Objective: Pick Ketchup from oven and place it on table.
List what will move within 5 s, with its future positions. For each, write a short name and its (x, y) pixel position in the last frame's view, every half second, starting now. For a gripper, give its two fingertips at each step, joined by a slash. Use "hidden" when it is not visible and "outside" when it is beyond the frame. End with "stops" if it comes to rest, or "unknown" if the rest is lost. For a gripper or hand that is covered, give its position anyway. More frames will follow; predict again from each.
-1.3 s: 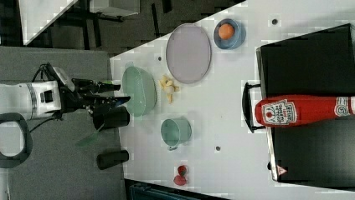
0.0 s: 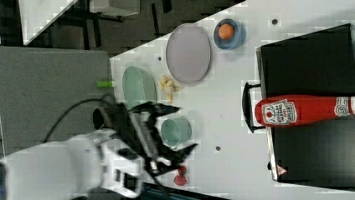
red ketchup bottle: (307, 110) (308, 111) (309, 112) (310, 109) (310, 104) (276, 100) (237, 95) (211, 95) (185, 95) (199, 97) (217, 100)
black robot gripper: (180, 109)/(197, 145) (224, 105)/(235, 141) (268, 101)/(273, 136) (283, 96)/(287, 131) (280, 91)/(283, 125) (248, 92)/(251, 123) (213, 93)/(217, 121) (192, 98)/(198, 119) (171, 103)/(179, 118) (186, 104)/(196, 119) (196, 102)/(208, 116)

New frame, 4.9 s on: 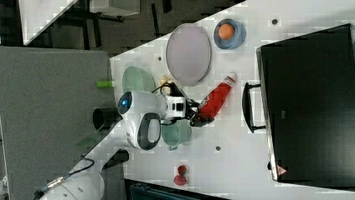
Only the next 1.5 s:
black robot gripper: (202, 105)/(214, 119) (176, 91)/(189, 107) (142, 83)/(157, 100) (95, 85)/(112, 104)

